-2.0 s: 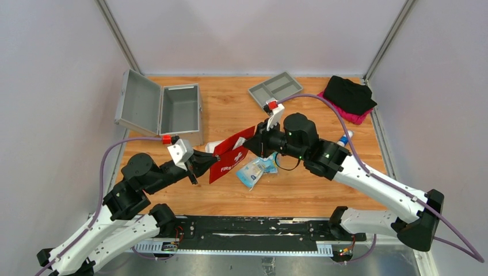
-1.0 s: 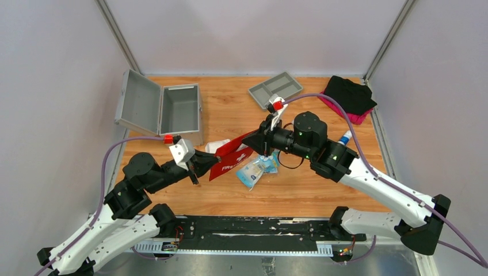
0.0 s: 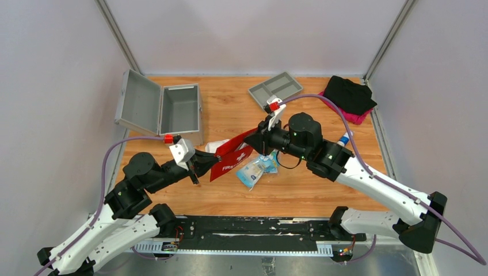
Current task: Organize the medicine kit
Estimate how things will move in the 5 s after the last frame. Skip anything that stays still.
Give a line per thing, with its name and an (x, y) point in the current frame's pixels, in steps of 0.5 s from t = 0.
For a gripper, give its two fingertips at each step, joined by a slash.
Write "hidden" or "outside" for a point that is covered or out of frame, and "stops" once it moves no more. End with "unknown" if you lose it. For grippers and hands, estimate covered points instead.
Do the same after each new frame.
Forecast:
red first aid pouch: (232, 155) (232, 159) (232, 155) (229, 149) (226, 144) (226, 142) (226, 143) (225, 144) (225, 145) (226, 146) (230, 150)
robot's left gripper: (222, 156)/(222, 156) (222, 156)/(222, 157) (221, 156)/(221, 156) (218, 150)/(219, 151) (218, 142)/(219, 142) (220, 139)/(221, 140) (222, 140)/(222, 140) (221, 141)/(222, 141) (221, 141)/(222, 142) (222, 142)/(222, 142) (225, 148)/(226, 149)
robot's right gripper: (244, 138)/(245, 137) (246, 144)/(247, 143) (248, 139)/(254, 135) (258, 130)/(275, 121) (228, 148)/(235, 140) (223, 148)/(227, 141) (220, 145)/(223, 141) (221, 143)/(222, 142) (223, 143)/(223, 143) (230, 144)/(230, 144) (242, 144)/(242, 144)

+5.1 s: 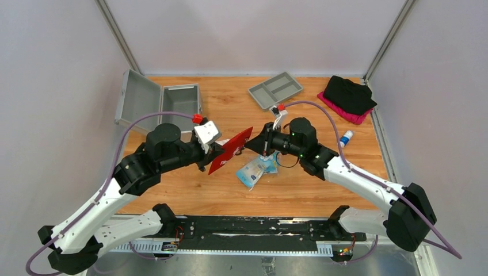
red first aid pouch: (230, 150) (230, 153) (222, 144) (201, 117) (189, 104) (184, 97) (185, 96) (184, 98) (184, 101) (184, 105) (184, 111)
robot's left gripper: (225, 149)/(226, 150) (228, 159)/(229, 160) (223, 150)/(223, 150) (197, 117)/(198, 117) (167, 86)/(168, 86) (172, 86)/(173, 86) (174, 91)/(175, 91) (174, 94)/(174, 94) (175, 99)/(175, 98) (174, 107)/(175, 98) (173, 117)/(176, 97)
robot's right gripper: (245, 144)/(245, 144) (256, 145)/(256, 145) (264, 145)/(269, 140) (273, 149)/(279, 146) (276, 155)/(281, 153) (274, 156)/(280, 154) (274, 154)/(280, 153) (275, 155)/(281, 154) (275, 155)/(280, 153) stops

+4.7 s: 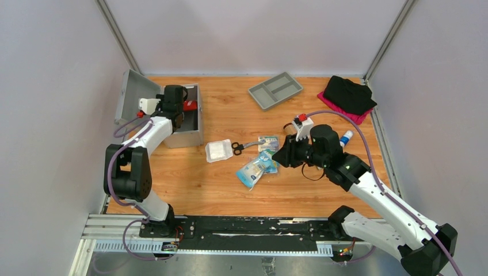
red first aid pouch: (184, 107) (184, 114) stops
light blue cotton swab packet: (255, 168) (255, 168) (255, 168) (255, 168) (255, 168) (255, 168) (255, 168) (256, 167) (257, 160) (253, 154) (243, 149)
robot's left gripper: (174, 110)/(175, 99) (170, 116)/(174, 95) (164, 113)/(173, 92) (162, 125)/(182, 112) (167, 133)/(188, 127) (184, 137)/(205, 138) (184, 137)/(206, 139) (188, 141)/(209, 144) (205, 142)/(223, 147) (228, 142)/(238, 151) (232, 146)/(239, 153)
robot's right gripper: (273, 156)/(277, 155) (272, 157)/(277, 155) (276, 155)/(282, 153) (288, 153)/(302, 153) (283, 157)/(298, 158) (276, 159)/(289, 163) (255, 168)/(268, 174) (258, 167)/(262, 169) (264, 158)/(264, 158) (255, 158)/(255, 158) (244, 150)/(244, 150)

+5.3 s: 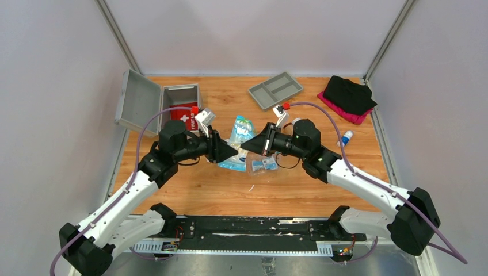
light blue cotton swab packet: (239, 144) (232, 134) (198, 105) (189, 111) (181, 118) stops
white gauze packet: (219, 151) (219, 151) (219, 151) (219, 151) (219, 151) (219, 151) (219, 151) (219, 151) (219, 151) (218, 151) (212, 135)
robot's left gripper: (234, 148)/(238, 151) (230, 141)/(231, 141) (198, 109)/(199, 109) (188, 107)/(189, 108) (176, 115)/(187, 115) (167, 104)/(186, 103) (210, 120)/(227, 125) (217, 139)/(230, 143) (217, 146)/(227, 149) (222, 147)/(223, 147) (226, 127)/(226, 127)
robot's right gripper: (241, 145)/(241, 145) (248, 140)/(254, 140) (264, 156)/(273, 155) (266, 161)/(275, 160) (265, 163)/(274, 161) stops

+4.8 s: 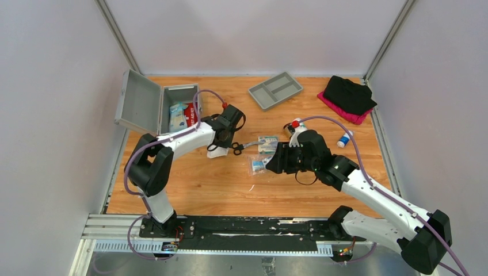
white gauze packet: (217, 149) (206, 119) (187, 121) (181, 125) hidden hidden hidden hidden hidden hidden hidden
clear bag of blue wipes: (264, 165) (264, 165) (264, 165) (264, 165) (264, 165) (264, 165) (264, 164) (264, 163) (259, 153) (252, 153) (245, 171)
robot's left gripper: (223, 144)/(223, 144) (220, 108)/(220, 108) (187, 112)/(187, 112) (180, 115)/(187, 117) (182, 116)/(194, 118) (184, 122)/(198, 124) (187, 122)/(200, 125) (187, 123)/(200, 125) (203, 122)/(218, 126) (220, 124)/(232, 137) (237, 139)/(241, 157)
robot's right gripper: (267, 166)/(275, 165) (267, 165)/(275, 164) (270, 169)/(278, 168) (274, 167)/(283, 166) (280, 168)/(292, 168) (272, 160)/(285, 160) (269, 162)/(280, 162) (275, 160)/(275, 160) (275, 151)/(275, 151) (254, 152)/(254, 152) (257, 164)/(257, 164)

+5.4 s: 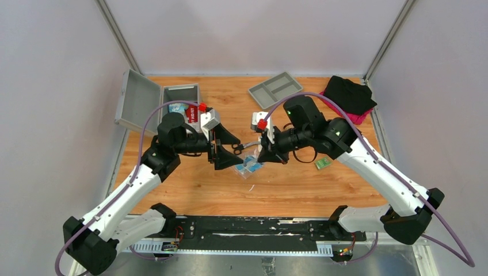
clear bag of blue wipes: (249, 165) (249, 157) (244, 145) (214, 116) (191, 101) (190, 108) (191, 114) stops
robot's left gripper: (240, 143)/(243, 161) (243, 151)/(244, 157) (242, 148)/(243, 148) (201, 111)/(201, 111) (183, 94)/(183, 94) (171, 102)/(185, 98) (167, 111)/(182, 107) (176, 124)/(191, 120) stops
robot's right gripper: (258, 161)/(258, 161) (257, 153)/(257, 153) (260, 153)/(262, 144) (274, 150)/(284, 139) (280, 154)/(291, 146) (281, 152)/(293, 145) (297, 140)/(313, 140) (305, 139)/(321, 142) (289, 132)/(301, 132) (286, 133)/(297, 132) (283, 138)/(291, 136)

